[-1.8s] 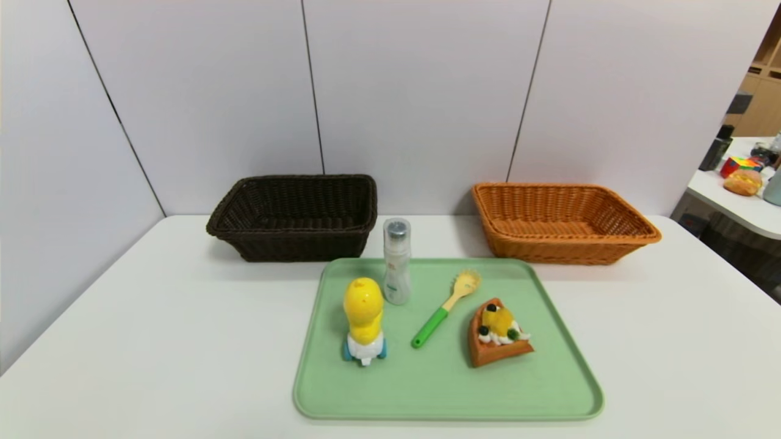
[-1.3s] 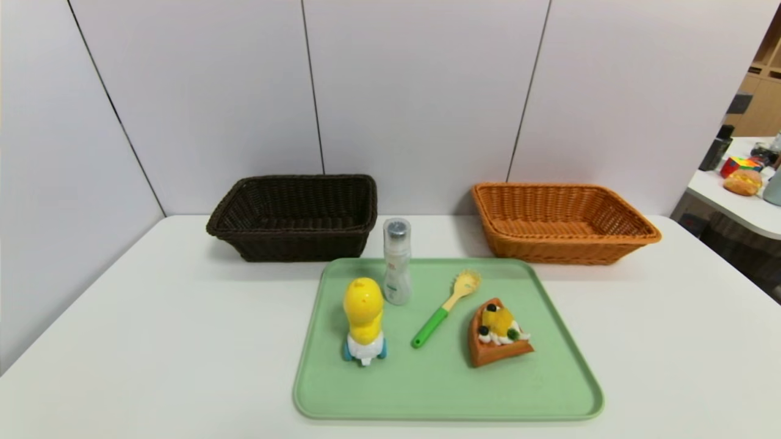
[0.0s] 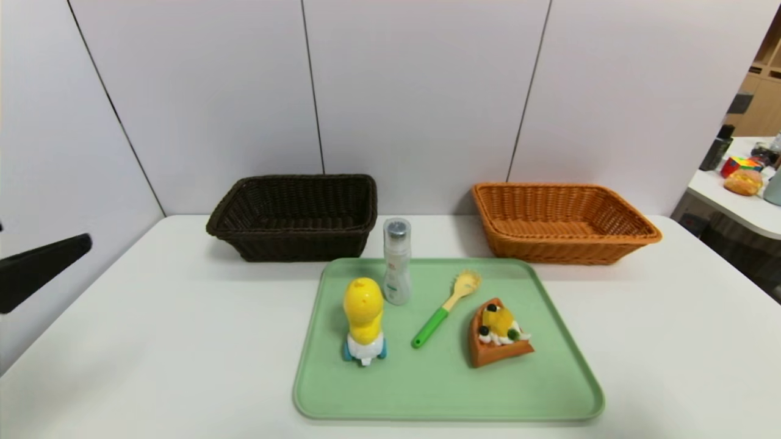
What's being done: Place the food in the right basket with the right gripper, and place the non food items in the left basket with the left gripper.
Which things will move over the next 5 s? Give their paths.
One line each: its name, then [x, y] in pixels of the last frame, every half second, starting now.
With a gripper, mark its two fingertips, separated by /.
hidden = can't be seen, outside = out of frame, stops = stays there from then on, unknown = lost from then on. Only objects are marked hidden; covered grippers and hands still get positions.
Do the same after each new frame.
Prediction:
robot's left gripper: [2, 234]/[87, 242] [142, 241]/[210, 246] [183, 253]/[248, 264] [188, 260]/[253, 272] [190, 260]/[255, 274] [187, 260]/[253, 274] [188, 260]/[255, 275] [189, 260]/[255, 276] [189, 259]/[255, 275] [189, 262]/[255, 278] [187, 265]/[253, 281]
robot's right gripper: outside [680, 239]/[748, 216] [579, 245]/[643, 226] [563, 270]/[637, 256] [556, 314]/[636, 305] [509, 320]/[591, 317] [494, 336]/[573, 334] [490, 328]/[561, 322] [492, 334]/[561, 326] [488, 343]/[555, 331] [478, 330]/[541, 318]

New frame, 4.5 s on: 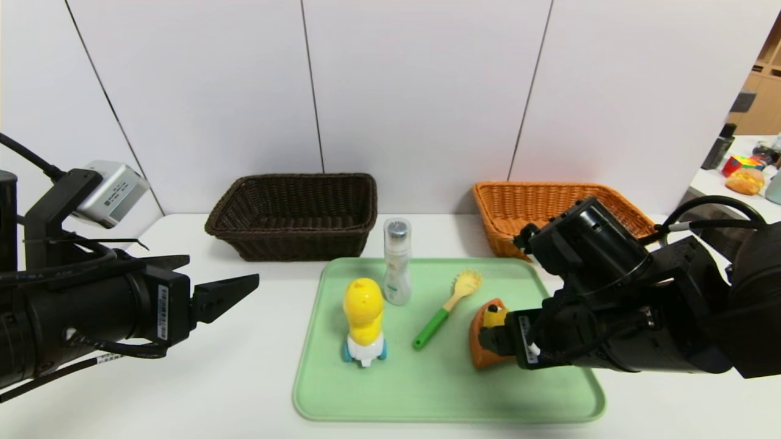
toy waffle slice with fruit topping: [498, 333] [498, 333] [498, 333] [500, 335] [504, 335] [511, 331] [523, 314] [539, 282] [554, 222] [563, 182] [568, 164]
robot's left gripper: [189, 262]/[255, 278] [187, 265]/[253, 281] [187, 266]/[253, 283] [186, 270]/[252, 287] [186, 270]/[252, 287] [186, 270]/[252, 287] [186, 273]/[252, 290] stops
robot's right gripper: [488, 342]/[555, 331] [479, 331]/[542, 319] [470, 330]/[532, 318] [475, 343]/[536, 329] [485, 348]/[535, 336] [495, 342]/[529, 333] [512, 330]/[544, 320] [527, 302]/[561, 291] [539, 241]/[573, 231] [553, 193]/[586, 186] [556, 180]/[586, 174]

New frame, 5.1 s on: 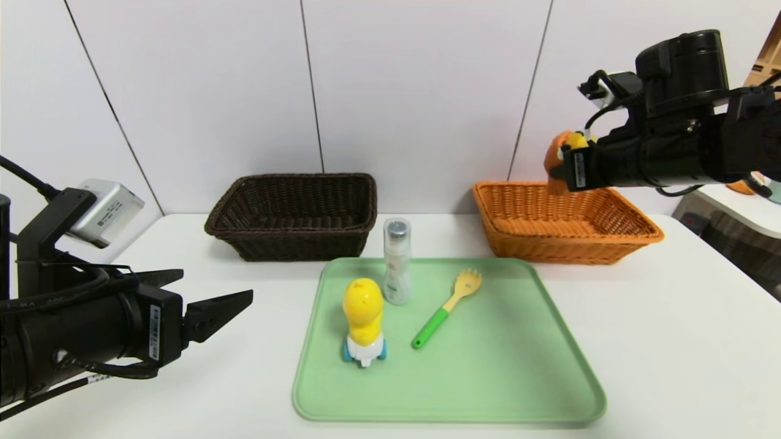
toy waffle slice with fruit topping: [569, 161] [568, 160] [569, 182] [566, 193] [563, 205] [554, 218] [532, 230] stops
robot's right gripper: [559, 175]/[588, 169] [559, 170]/[587, 165] [560, 190]/[587, 186] [555, 205]/[580, 202] [550, 218]/[574, 215] [542, 217]/[583, 212] [545, 215]/[593, 208] [564, 197]/[619, 185] [615, 210]/[680, 195] [671, 311]/[737, 282] [659, 371]/[719, 329]

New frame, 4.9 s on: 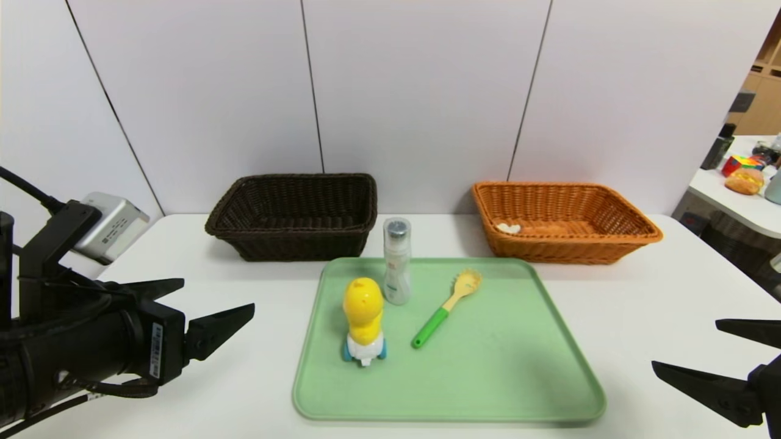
robot's left gripper: [183, 286]/[250, 308] [198, 279]/[270, 300] [243, 274]/[321, 293] [263, 280]/[347, 299] [283, 294]/[371, 316] [311, 303]/[398, 324] [321, 305]/[403, 322] [321, 306]/[399, 318] [325, 311]/[402, 321] [323, 314]/[399, 323] [319, 315]/[391, 320]
robot's right gripper: [659, 368]/[719, 326] [656, 379]/[715, 336] [649, 384]/[707, 342] [646, 389]/[703, 347] [646, 397]/[704, 355] [647, 405]/[704, 362] [649, 406]/[707, 363] [651, 407]/[709, 365] stops

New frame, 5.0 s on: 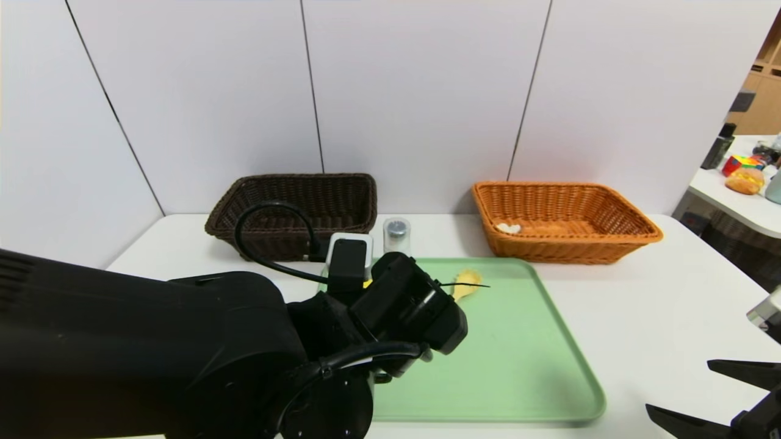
yellow duck toy on wheels: [364, 322] [364, 322] [364, 322] [364, 322] [362, 318] [352, 319] [355, 314] [356, 307] hidden hidden [314, 159]
robot's left gripper: [319, 315]/[391, 320] [317, 311]/[386, 313] [317, 313]/[383, 314] [317, 314]/[382, 314] [315, 317]/[379, 316] [333, 316]/[361, 316] [330, 312]/[358, 312] [330, 302]/[359, 302] [326, 278]/[358, 279] [317, 225]/[352, 229] [303, 166]/[336, 169]

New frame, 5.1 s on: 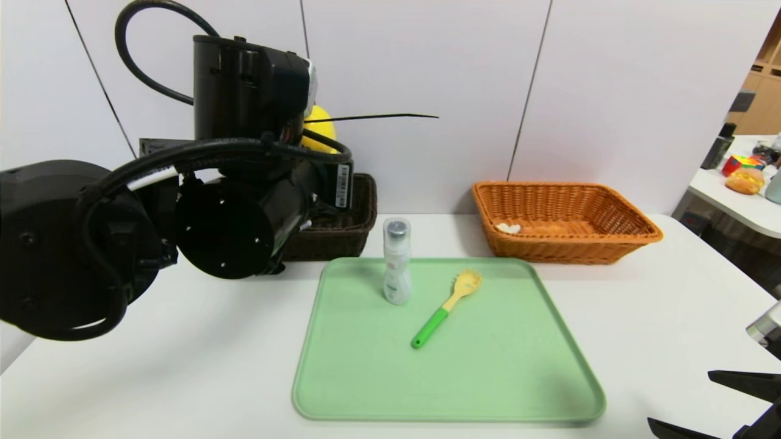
yellow duck toy on wheels: [314, 159] [303, 145] [303, 149] [304, 157] [305, 163] [307, 165] [312, 186] [313, 199] [312, 198] [310, 193] [309, 190]
robot's left gripper: [301, 163]/[333, 166] [290, 151]/[319, 153] [290, 157]/[316, 159] [294, 164]/[319, 166] [292, 173]/[316, 176] [295, 174]/[318, 176] [302, 194]/[323, 196] [304, 207]/[325, 209] [303, 202]/[324, 203] stops
robot's right gripper: [655, 425]/[711, 379] [655, 425]/[711, 378] [655, 421]/[712, 375] [659, 421]/[716, 374] [662, 423]/[719, 376] [663, 425]/[720, 377] [663, 426]/[720, 377] [663, 430]/[719, 381] [662, 435]/[719, 386] stops

